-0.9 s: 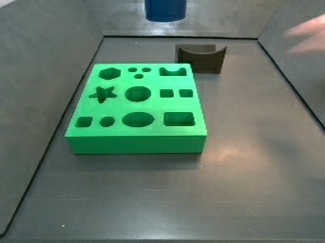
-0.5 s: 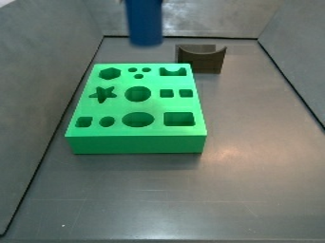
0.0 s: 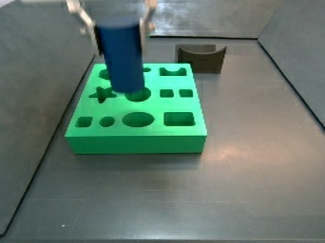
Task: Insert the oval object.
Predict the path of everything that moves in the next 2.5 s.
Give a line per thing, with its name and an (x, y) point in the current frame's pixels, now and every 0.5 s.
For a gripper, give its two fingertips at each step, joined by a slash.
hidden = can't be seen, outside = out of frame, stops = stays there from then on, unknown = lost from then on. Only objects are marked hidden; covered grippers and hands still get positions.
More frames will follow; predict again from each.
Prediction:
blue oval peg: (122, 56) (129, 85) (136, 91) (128, 98) (125, 110) (125, 115)
green shape-sorting board: (138, 108) (138, 108) (138, 108) (134, 108) (129, 110) (129, 110)
gripper: (135, 52)/(108, 53) (140, 84)/(116, 84) (149, 92)/(125, 92) (133, 101)/(110, 101) (137, 111)/(114, 110) (136, 119)/(114, 117)

